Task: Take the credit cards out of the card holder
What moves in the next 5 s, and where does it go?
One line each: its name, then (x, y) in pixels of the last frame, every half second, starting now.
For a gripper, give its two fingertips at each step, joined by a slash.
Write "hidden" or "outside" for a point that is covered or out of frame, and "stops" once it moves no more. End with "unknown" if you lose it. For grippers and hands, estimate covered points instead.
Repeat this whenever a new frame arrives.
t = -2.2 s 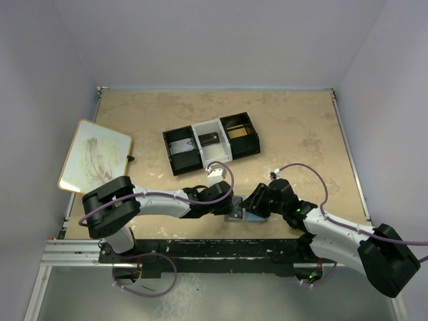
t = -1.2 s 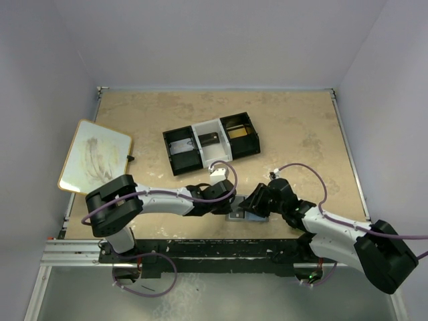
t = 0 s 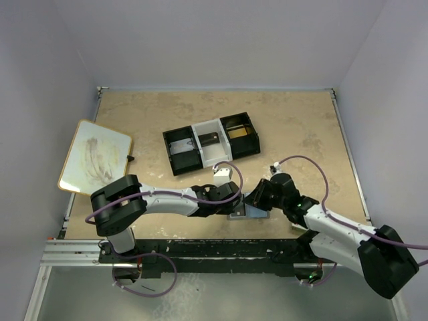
robot's left gripper: (230, 208)/(231, 208) (231, 207)/(231, 207) (231, 207)/(232, 207) (230, 207)/(232, 208) (231, 207)/(235, 206) (233, 204)/(236, 203) (234, 201)/(239, 201) (213, 199)/(218, 198) (191, 197)/(202, 193) stops
robot's right gripper: (244, 200)/(246, 201) (240, 198)/(243, 199) (242, 196)/(242, 196) (248, 200)/(251, 200) (245, 200)/(247, 201) (245, 200)/(247, 201) (245, 200)/(247, 201) (242, 196)/(252, 198) (227, 196)/(243, 195) (226, 202)/(242, 200) (225, 203)/(237, 202)

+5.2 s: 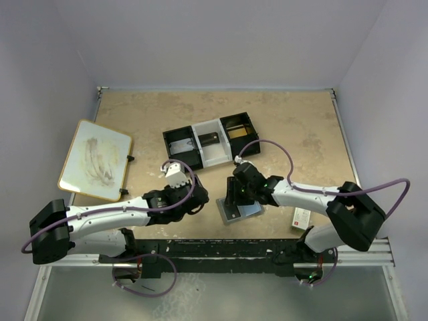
robot's left gripper: (191, 197)/(206, 192) (189, 196)/(205, 189) (184, 195)/(200, 188) (187, 195)/(203, 189) (203, 200)/(213, 197) (223, 207)/(226, 206) stops
robot's right gripper: (226, 203)/(236, 202) (223, 202)/(239, 200) (223, 201)/(234, 200) (224, 201)/(232, 201) (230, 198)/(236, 198) (234, 203)/(237, 203) (235, 205)/(237, 205) (236, 205)/(237, 205) (236, 206)/(236, 206) (241, 201)/(241, 201) (239, 206)/(241, 207)

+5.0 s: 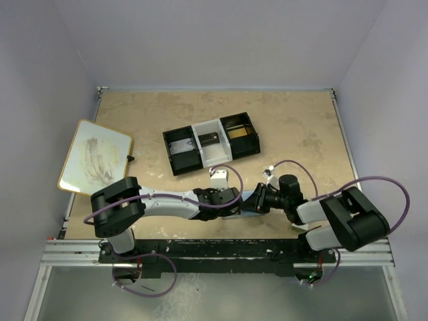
black credit card: (233, 205) (233, 205) (233, 205) (232, 207) (233, 207) (235, 204) (236, 202) stops
robot's right gripper: (239, 206)/(241, 207) (237, 207)/(239, 207) (237, 207)/(238, 208) (236, 210)/(237, 210) (235, 208)/(238, 210) (240, 201)/(245, 204) (241, 197)/(243, 198) (240, 198)/(242, 198) (247, 197)/(247, 197) (248, 194)/(249, 195) (244, 197)/(247, 198)

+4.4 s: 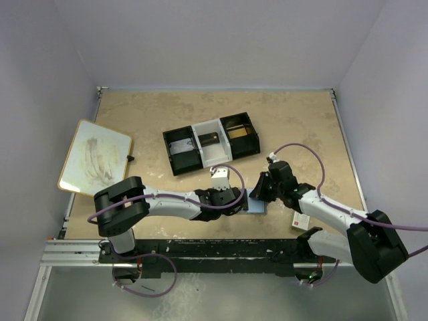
black credit card: (241, 201) (238, 201) (239, 201) (242, 200) (244, 199) (243, 199) (243, 200) (243, 201) (245, 197) (248, 181) (247, 167)
robot's left gripper: (228, 205)/(229, 205) (224, 206)/(227, 206) (227, 206)/(228, 206) (228, 206)/(229, 206) (227, 205)/(228, 205) (230, 200)/(234, 201) (235, 204)/(237, 204) (234, 205)/(235, 205) (233, 204)/(234, 204) (218, 197)/(222, 197) (184, 180)/(198, 176)
robot's right gripper: (250, 195)/(250, 195) (244, 196)/(248, 197) (240, 200)/(245, 202) (239, 202)/(241, 202) (250, 198)/(250, 198) (249, 200)/(249, 200) (249, 201)/(249, 201) (247, 201)/(248, 202) (244, 200)/(244, 200) (251, 188)/(251, 188) (251, 170)/(251, 170)

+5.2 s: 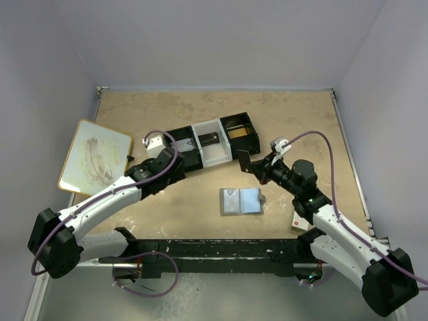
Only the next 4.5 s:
black credit card: (244, 161) (228, 131) (214, 136) (209, 139) hidden hidden hidden (209, 138) stops
robot's left gripper: (165, 177)/(180, 172) (130, 171)/(146, 163) (125, 170)/(142, 162) (124, 169)/(142, 161) (124, 169)/(142, 161) (125, 170)/(142, 162) (126, 170)/(144, 162) stops
robot's right gripper: (247, 163)/(247, 163) (234, 132)/(234, 132) (216, 130)/(216, 130) (212, 132)/(212, 132) (210, 134)/(210, 134) (209, 139)/(210, 130) (206, 134)/(210, 124) (219, 163)/(233, 160) (219, 194)/(235, 194) (223, 196)/(238, 198)

